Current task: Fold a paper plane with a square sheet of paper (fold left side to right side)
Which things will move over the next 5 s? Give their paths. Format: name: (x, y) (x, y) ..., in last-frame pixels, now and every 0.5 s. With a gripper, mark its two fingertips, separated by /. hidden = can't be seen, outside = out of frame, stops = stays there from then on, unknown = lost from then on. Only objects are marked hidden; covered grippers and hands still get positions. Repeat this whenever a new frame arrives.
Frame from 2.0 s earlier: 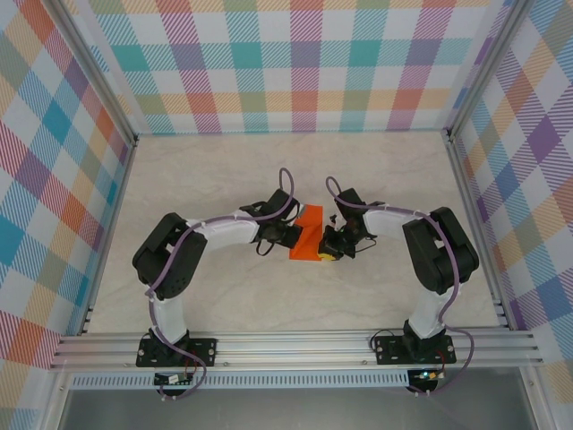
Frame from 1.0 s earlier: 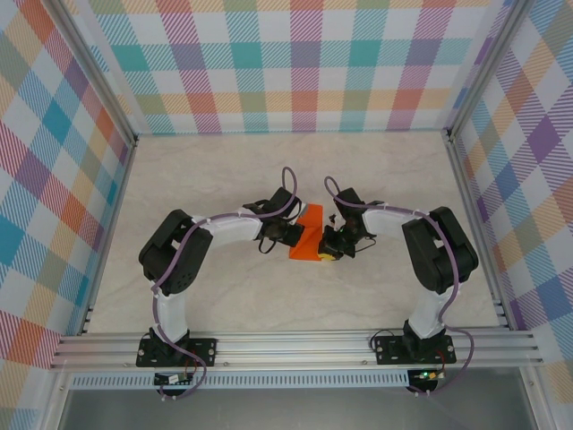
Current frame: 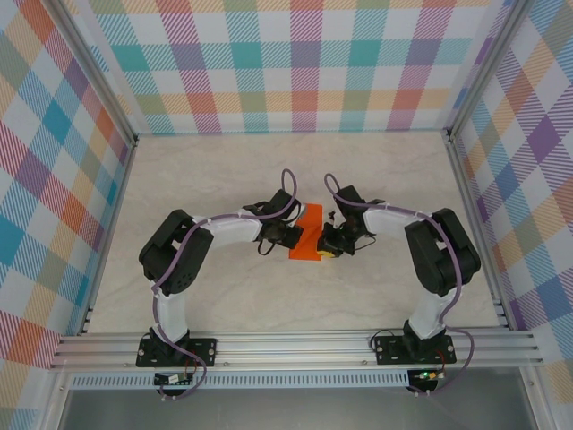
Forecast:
robot's left gripper: (294, 238)/(294, 238) (294, 238)/(294, 238) (295, 237)/(295, 237) (295, 237)/(295, 237) (295, 237)/(295, 237) (295, 237)/(295, 237) (295, 237)/(295, 237) (295, 237)/(295, 237) (295, 237)/(295, 237) (291, 230)/(298, 233) (302, 241)/(307, 242)
robot's right gripper: (318, 253)/(320, 253) (316, 247)/(317, 248) (318, 255)/(319, 255) (318, 255)/(319, 255) (317, 254)/(319, 255) (312, 235)/(312, 235) (305, 231)/(306, 231) (307, 234)/(308, 234) stops

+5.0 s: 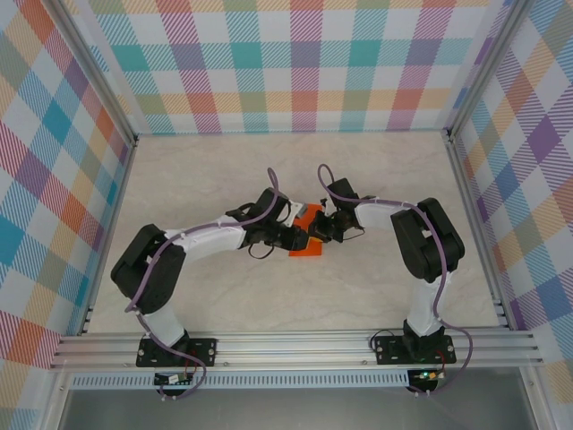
robot's left gripper: (302, 241)/(307, 242) (303, 248)/(307, 249) (301, 251)/(305, 252) (299, 254)/(302, 255) (297, 253)/(298, 254) (288, 254)/(289, 254) (288, 250)/(288, 250) (296, 249)/(296, 249) stops
robot's right gripper: (309, 237)/(309, 237) (309, 237)/(309, 237) (309, 237)/(309, 238) (309, 237)/(310, 238) (309, 237)/(310, 238) (309, 237)/(310, 238) (309, 237)/(309, 238) (309, 237)/(309, 238) (309, 237)/(310, 238) (303, 240)/(303, 240) (298, 243)/(298, 243)

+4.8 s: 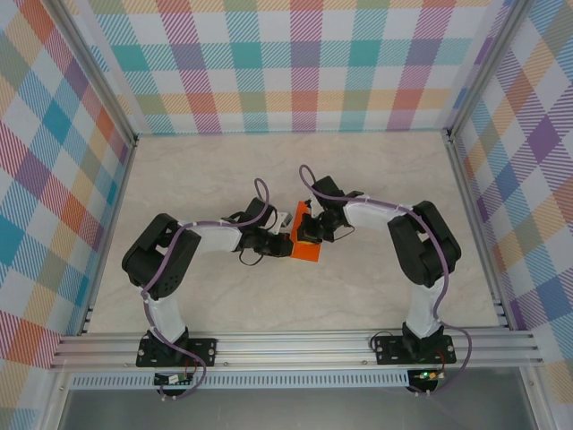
robot's left gripper: (293, 251)/(293, 251) (293, 252)/(293, 252) (292, 252)/(292, 252) (293, 251)/(293, 251) (293, 251)/(293, 251) (293, 251)/(293, 251) (293, 251)/(293, 251) (286, 256)/(286, 256) (274, 242)/(286, 244) (297, 233)/(303, 233) (299, 230)/(300, 230)
robot's right gripper: (298, 241)/(299, 241) (297, 245)/(297, 245) (299, 246)/(300, 246) (304, 244)/(305, 244) (315, 238)/(316, 238) (320, 236)/(321, 236) (325, 234)/(326, 235) (325, 234)/(326, 234) (333, 213)/(351, 219) (328, 229)/(346, 238) (314, 223)/(328, 232)

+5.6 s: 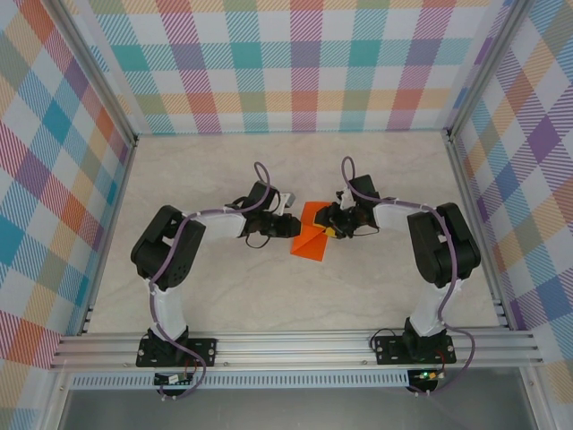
orange paper sheet: (312, 230) (314, 199) (316, 166) (308, 155) (301, 158) (301, 160) (292, 184) (290, 206) (291, 225) (291, 241) (291, 241)
robot's left gripper: (296, 230)/(300, 230) (265, 212)/(286, 212) (255, 187)/(270, 188) (276, 182)/(282, 186) (288, 180)/(290, 183) (288, 183)/(289, 184) (281, 210)/(281, 210) (271, 231)/(271, 231) (291, 248)/(292, 248) (295, 241)/(319, 246) (247, 229)/(276, 221)
robot's right gripper: (313, 224)/(321, 230) (316, 216)/(316, 216) (325, 170)/(325, 171) (320, 158)/(320, 158) (311, 162)/(311, 162) (315, 166)/(316, 165) (361, 181)/(394, 187) (385, 195)/(422, 203) (398, 201)/(436, 210) (393, 203)/(430, 211) (326, 206)/(342, 210)

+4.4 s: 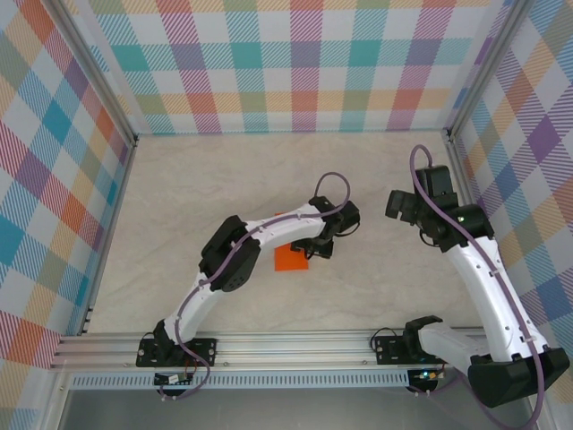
robot's left gripper: (298, 247)/(316, 252) (252, 221)/(283, 216) (245, 235)/(265, 221) (252, 240)/(271, 226) (263, 242)/(282, 230) (274, 245)/(290, 234) (279, 244)/(290, 237) (281, 244)/(285, 242) (280, 247)/(285, 244) (280, 247)/(288, 242) (281, 246)/(289, 241)
robot's right gripper: (398, 203)/(436, 211) (341, 204)/(363, 209) (301, 217)/(307, 219) (298, 216)/(302, 218) (301, 223)/(305, 224) (302, 223)/(305, 224) (302, 223)/(305, 224) (300, 221)/(306, 223) (304, 215)/(318, 215) (296, 220)/(309, 222) (297, 217)/(310, 218)

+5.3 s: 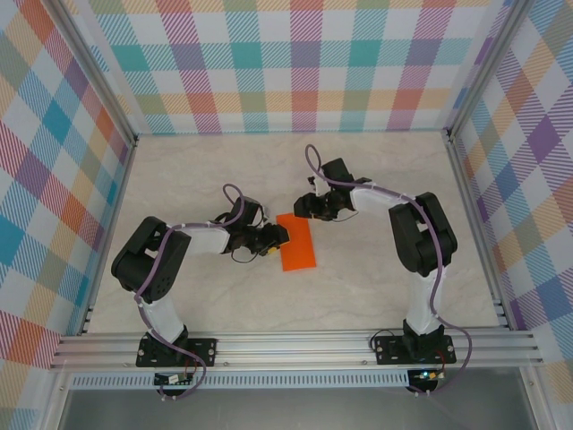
robot's left gripper: (281, 246)/(289, 241) (282, 246)/(291, 241) (286, 247)/(292, 244) (286, 248)/(288, 246) (287, 247)/(288, 247) (289, 247)/(289, 247) (290, 247)/(290, 247) (288, 249)/(289, 248) (267, 239)/(278, 232) (296, 220)/(301, 217) (301, 231)/(306, 229)
robot's right gripper: (295, 214)/(307, 216) (294, 217)/(306, 219) (294, 217)/(306, 219) (294, 216)/(307, 218) (305, 218)/(323, 215) (296, 283)/(314, 262) (288, 278)/(299, 258) (291, 264)/(291, 264) stops

